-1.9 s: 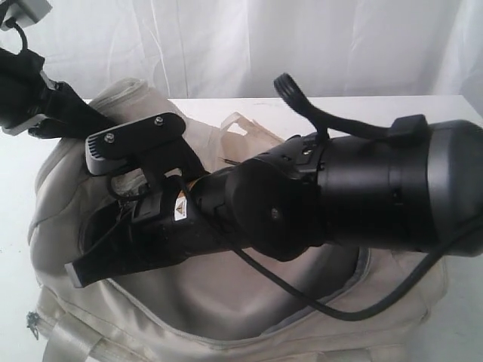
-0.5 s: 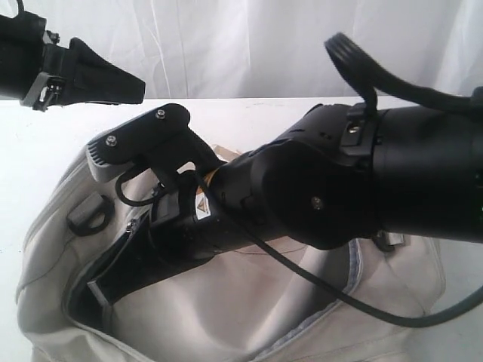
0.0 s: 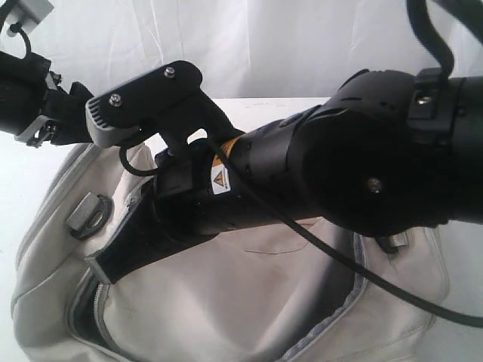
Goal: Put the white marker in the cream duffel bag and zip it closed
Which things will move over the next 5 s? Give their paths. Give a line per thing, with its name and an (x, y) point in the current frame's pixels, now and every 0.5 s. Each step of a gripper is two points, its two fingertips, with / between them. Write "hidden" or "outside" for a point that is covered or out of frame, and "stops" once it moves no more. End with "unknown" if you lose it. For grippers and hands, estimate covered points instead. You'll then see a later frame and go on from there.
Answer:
cream duffel bag: (229, 264) (232, 262) (235, 260) (234, 260) (234, 261) (239, 260) (241, 260) (243, 260) stops
robot's left gripper: (61, 91)/(89, 86) (64, 103)/(91, 99) (78, 119)/(106, 117) (83, 124)/(112, 121) (96, 129)/(107, 128) (98, 111)/(101, 110) (97, 107)/(100, 107) (93, 100)/(96, 100) (82, 79)/(110, 72) (24, 98)/(58, 100) (70, 136)/(98, 132)
robot's right gripper: (137, 216)/(139, 215) (159, 199)/(161, 198) (156, 179)/(157, 178) (138, 213)/(139, 211) (131, 211)/(132, 210) (124, 215)/(125, 214) (118, 286)/(119, 284) (143, 321)/(144, 319) (142, 321)/(143, 319) (145, 308)/(146, 306) (149, 302)/(149, 300)

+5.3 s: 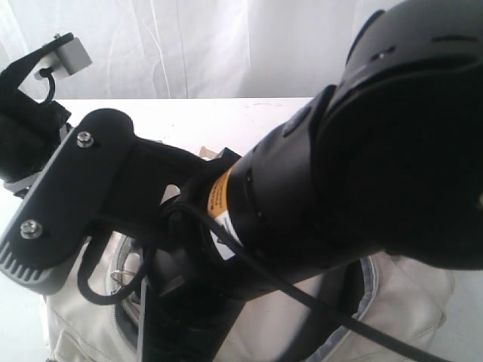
robot's left gripper: (78, 142)/(108, 143) (82, 162)/(113, 163) (98, 161)/(129, 161) (115, 155)/(119, 155) (111, 126)/(116, 126) (111, 127)/(116, 128) (111, 129)/(116, 129) (109, 130)/(114, 130) (97, 74)/(124, 83) (81, 106)/(96, 135) (107, 143)/(112, 183)
robot's right gripper: (146, 300)/(147, 298) (141, 296)/(142, 293) (136, 292)/(137, 290) (136, 291)/(136, 289) (182, 312)/(183, 310) (276, 340)/(277, 338) (344, 332)/(345, 330) (339, 315)/(340, 313) (280, 311)/(281, 309) (270, 307)/(271, 305) (268, 306)/(269, 304)

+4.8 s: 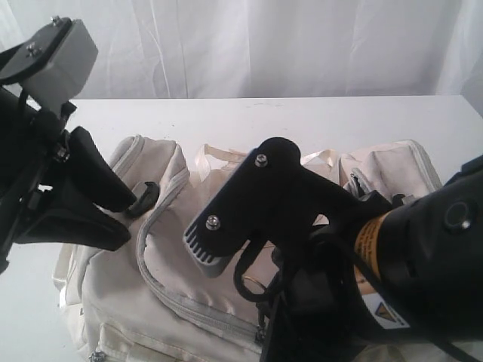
cream duffel bag: (251, 259) (251, 259) (251, 259) (251, 259) (251, 259) (254, 258) (256, 256) (258, 255) (263, 255) (268, 255) (268, 256)
robot's left gripper: (90, 131)/(99, 166) (112, 142)/(117, 184) (129, 162)/(132, 206) (160, 184)/(157, 236) (168, 173)/(166, 240) (187, 197)/(183, 256) (187, 191)/(187, 201) (186, 182)/(188, 193) (186, 183)/(188, 193) (187, 186)/(188, 196) (205, 157)/(215, 215)
robot's right gripper: (269, 306)/(270, 305) (268, 306)/(269, 304) (264, 304)/(266, 303) (264, 305)/(265, 303) (263, 307)/(264, 305) (256, 303)/(257, 302) (322, 293)/(323, 291) (405, 271)/(406, 270) (458, 264)/(459, 263) outside (444, 242)/(446, 241)

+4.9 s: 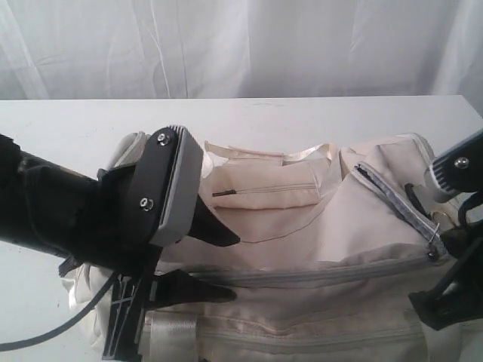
robot's left gripper: (191, 158)/(201, 211) (253, 179)/(261, 246) (279, 138)/(294, 198) (308, 171)/(320, 213) (324, 185)/(328, 197) (329, 189)/(333, 201) (332, 191)/(336, 204) (313, 222)/(316, 234) (306, 224)/(309, 236) (303, 223)/(307, 235) (303, 227)/(306, 239)
robot's right gripper: (448, 242)/(449, 241) (442, 240)/(443, 239) (435, 237)/(436, 236) (434, 237)/(435, 236) (466, 228)/(467, 227) outside (457, 186)/(458, 185) (428, 154)/(430, 153) (395, 131)/(397, 130) (384, 98)/(386, 96) (382, 97)/(382, 97)

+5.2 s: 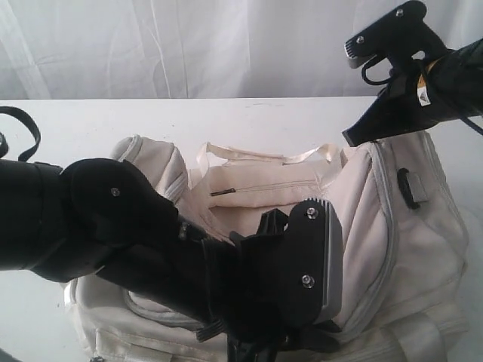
cream duffel bag: (269, 261) (271, 265) (272, 267) (272, 266) (273, 263) (273, 262) (273, 262) (268, 258) (259, 241) (255, 221) (253, 216)
robot's left gripper: (304, 238)/(307, 251) (306, 260)/(308, 273) (306, 257)/(308, 270) (305, 250)/(307, 263) (298, 151)/(309, 181) (218, 76)/(249, 125) (209, 91)/(228, 117) (108, 129)/(128, 148) (110, 106)/(130, 123) (112, 75)/(131, 90) (93, 16)/(116, 33)
robot's right gripper: (384, 112)/(384, 112) (373, 134)/(387, 126) (372, 143)/(406, 124) (379, 177)/(412, 157) (382, 197)/(419, 180) (386, 158)/(386, 158) (338, 178)/(338, 178) (366, 200)/(366, 200) (355, 177)/(355, 177) (345, 144)/(345, 144) (348, 97)/(348, 97)

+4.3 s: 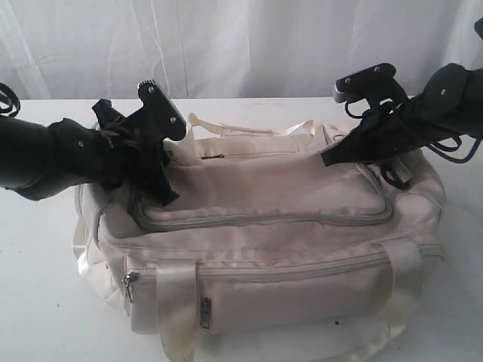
cream duffel bag: (257, 222) (254, 218) (251, 214) stops
robot's left gripper: (115, 83)/(135, 99) (103, 49)/(124, 65) outside/(91, 8) (2, 44)/(35, 56) outside/(26, 73) (21, 85)/(49, 101) stops
robot's right gripper: (347, 153)/(347, 153) (344, 128)/(344, 128) (365, 70)/(365, 70) (422, 73)/(422, 73) outside outside outside outside outside outside outside

